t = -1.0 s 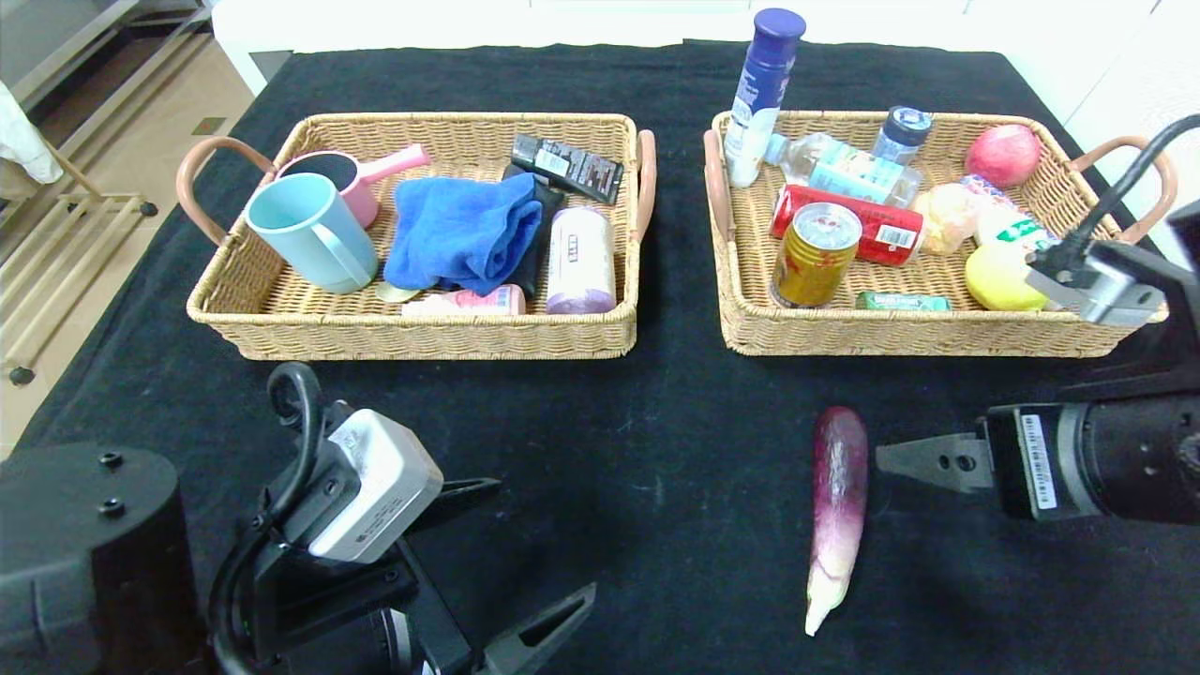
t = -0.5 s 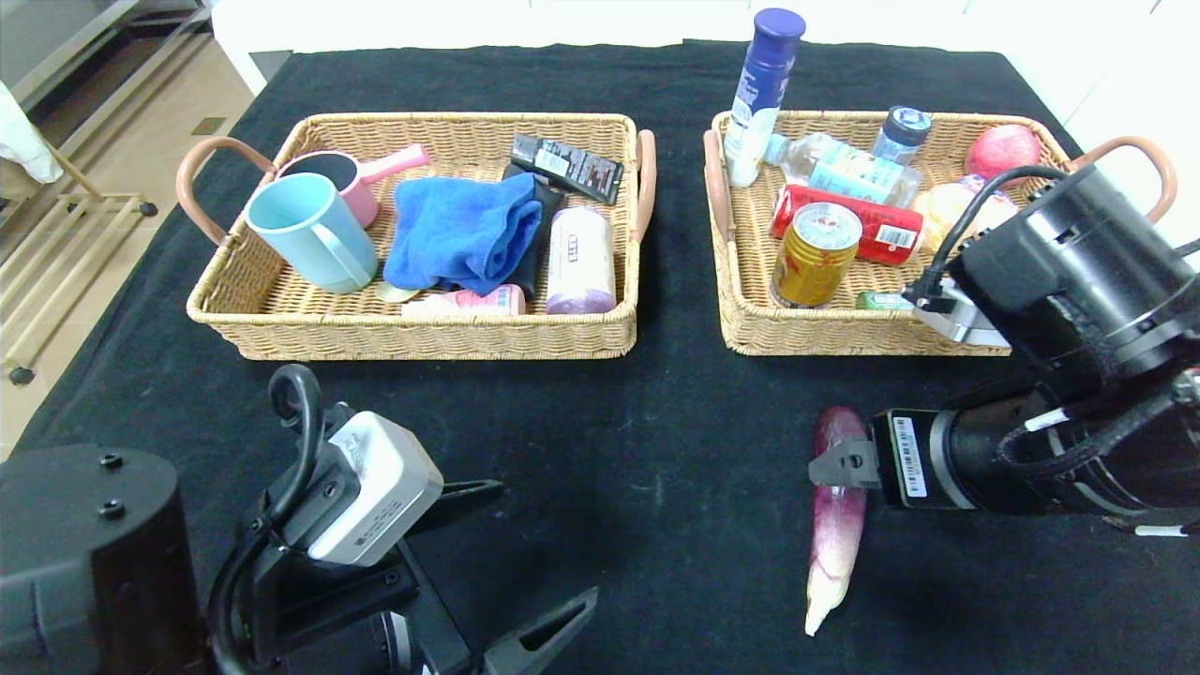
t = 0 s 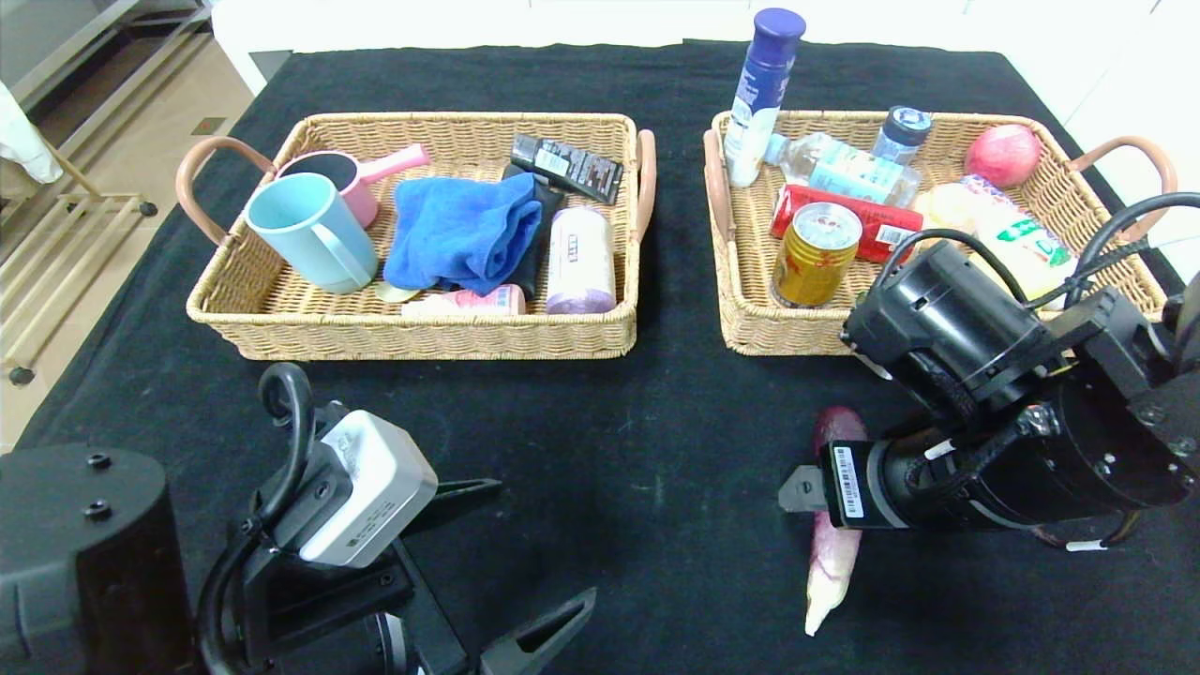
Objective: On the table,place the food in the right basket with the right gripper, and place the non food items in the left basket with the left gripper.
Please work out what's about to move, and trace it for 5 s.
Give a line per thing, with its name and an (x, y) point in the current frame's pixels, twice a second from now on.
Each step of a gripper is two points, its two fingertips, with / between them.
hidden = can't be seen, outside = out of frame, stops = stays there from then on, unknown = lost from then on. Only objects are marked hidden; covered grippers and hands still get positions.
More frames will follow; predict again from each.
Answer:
purple eggplant: (836, 510) (837, 511) (838, 514) (838, 514) (840, 512) (901, 430) (956, 327) (992, 238) (989, 214) (951, 245) (928, 264)
left gripper: (503, 482)/(596, 591) (500, 480)/(594, 591) (499, 482)/(595, 593) (501, 484)/(596, 595) (504, 485)/(598, 601) (507, 487)/(600, 602) (510, 490)/(604, 606) stops
right gripper: (778, 495)/(806, 493) (792, 506)/(838, 500) (804, 512)/(844, 504) (802, 512)/(844, 504) (802, 510)/(844, 503) (861, 431)/(897, 430) (914, 332)/(947, 337) (951, 244)/(981, 254) (957, 204)/(989, 224) (937, 208)/(972, 240) (928, 226)/(961, 260)

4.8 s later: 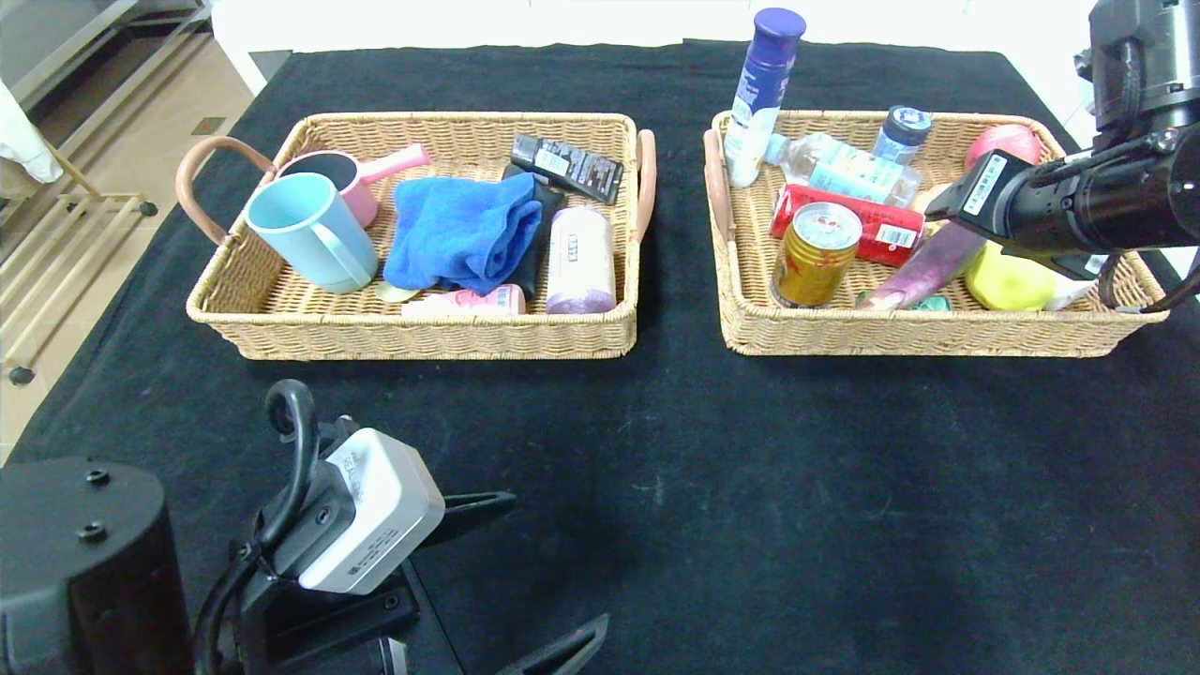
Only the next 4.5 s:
left gripper: (516, 495)/(609, 617) (504, 485)/(600, 601) (492, 475)/(591, 586) (380, 485)/(485, 585) outside outside outside outside outside outside
right gripper: (924, 210)/(962, 249) (933, 250)/(959, 276) (942, 290)/(956, 303) (1066, 408)/(1071, 424) outside outside outside outside outside outside

